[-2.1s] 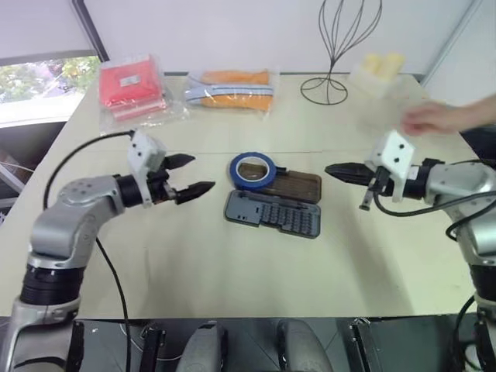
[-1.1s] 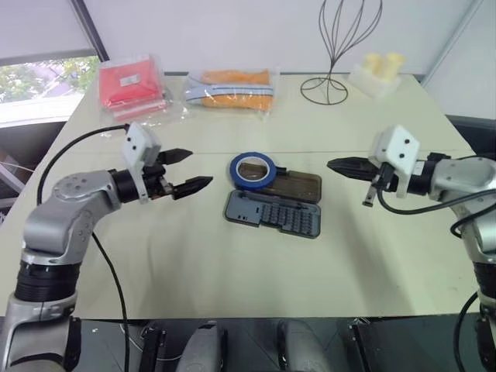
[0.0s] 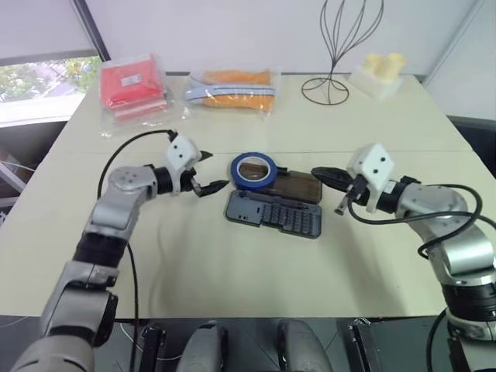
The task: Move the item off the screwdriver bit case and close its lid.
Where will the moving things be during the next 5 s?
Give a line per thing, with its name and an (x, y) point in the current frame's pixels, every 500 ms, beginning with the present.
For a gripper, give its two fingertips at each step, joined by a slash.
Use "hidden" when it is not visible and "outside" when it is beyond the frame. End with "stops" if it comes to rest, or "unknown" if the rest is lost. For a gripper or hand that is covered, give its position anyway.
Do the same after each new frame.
blue tape roll: (253, 170) (253, 170) (254, 170) (253, 170) (237, 168) (162, 174) (94, 184) (65, 211) (60, 225) stops
left gripper: (213, 155)/(229, 181) (235, 155)/(246, 179) (257, 163)/(264, 184) (259, 170)/(264, 187) (244, 175)/(246, 180) (169, 168)/(173, 171) (101, 168)/(105, 168) (68, 193)/(72, 190) (64, 212)/(92, 199) (121, 189)/(147, 189) (177, 166)/(201, 180)
right gripper: (312, 170)/(311, 173) (310, 172)/(309, 174) (311, 172)/(310, 174) (311, 172)/(311, 174) (308, 173)/(307, 176) (295, 179)/(294, 181) (284, 183)/(283, 186) (281, 184)/(278, 187) (281, 184)/(278, 187) (287, 182)/(285, 185) (293, 180)/(292, 183)

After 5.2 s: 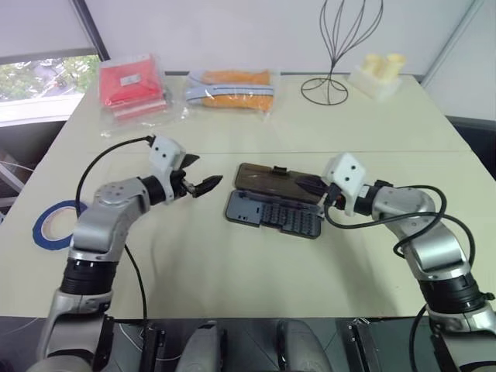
screwdriver bit case with tinted lid: (274, 200) (274, 200) (274, 200) (274, 200) (273, 199) (281, 207) (292, 219) (292, 230) (294, 248) (294, 244) (294, 243)
left gripper: (200, 157)/(223, 176) (212, 168)/(222, 178) (226, 184)/(226, 186) (229, 184)/(229, 187) (231, 183)/(231, 185) (231, 182)/(232, 185) (228, 183)/(229, 185) (226, 182)/(227, 184) (227, 183)/(227, 185) (228, 185)/(229, 187) (229, 187)/(229, 189)
right gripper: (295, 180)/(295, 182) (298, 179)/(298, 182) (301, 170)/(300, 173) (322, 147)/(295, 166) (326, 166)/(303, 182) (324, 180)/(310, 189) (317, 186)/(312, 189) (317, 196)/(313, 199) (321, 207)/(317, 211) (325, 209)/(321, 213) (326, 211)/(322, 214)

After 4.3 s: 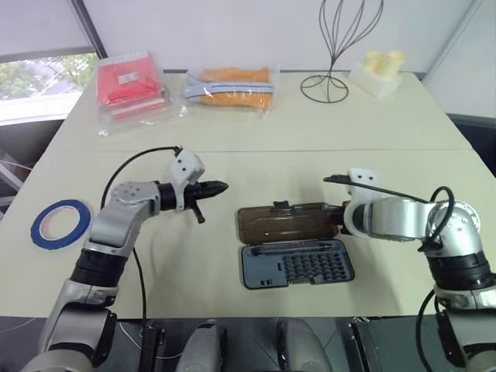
left gripper: (228, 184)/(229, 187) (229, 186)/(229, 189) (229, 188)/(229, 190) (229, 188)/(230, 190) (234, 194)/(235, 196) (252, 223)/(252, 226) (261, 260)/(261, 263) (260, 267)/(259, 270) stops
right gripper: (325, 208)/(321, 212) (326, 210)/(322, 214) (326, 212)/(322, 215) (329, 210)/(320, 215) (336, 188)/(310, 204) (321, 149)/(294, 175) (304, 160)/(285, 190) (304, 156)/(291, 188) (303, 186)/(298, 216) (302, 192)/(298, 210) (301, 200)/(299, 205)

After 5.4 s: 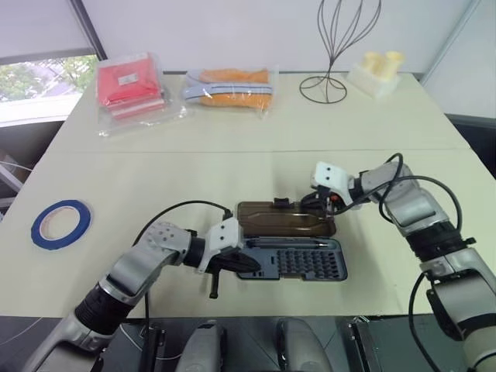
screwdriver bit case with tinted lid: (290, 241) (282, 237) (276, 232) (272, 228) (270, 226) (272, 229) (273, 225) (273, 229) (276, 236) (277, 241) (277, 241)
left gripper: (261, 267)/(260, 270) (261, 259)/(260, 262) (250, 184)/(250, 187) (217, 153)/(218, 156) (229, 188)/(229, 190) (234, 194)/(234, 196) (239, 194)/(239, 197) (244, 206)/(244, 208) (255, 224)/(254, 226) (263, 240)/(263, 243) (267, 209)/(266, 212)
right gripper: (301, 200)/(299, 205) (294, 195)/(294, 199) (287, 189)/(288, 192) (284, 185)/(285, 188) (284, 184)/(285, 187) (286, 172)/(284, 191) (307, 157)/(301, 187) (313, 165)/(303, 197) (313, 179)/(300, 210) (309, 197)/(305, 227) (298, 242)/(289, 254)

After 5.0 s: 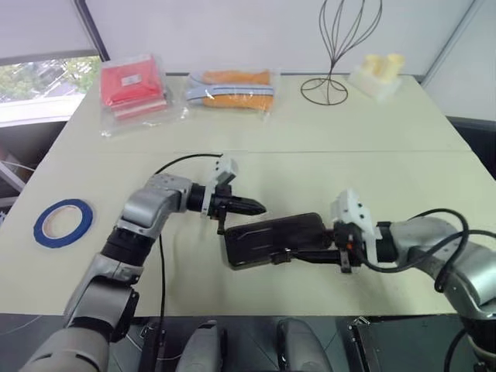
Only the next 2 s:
left gripper: (267, 209)/(266, 212) (267, 217)/(266, 219) (273, 218)/(272, 221) stops
right gripper: (298, 242)/(289, 254) (278, 269)/(277, 272) (275, 260)/(275, 263) stops

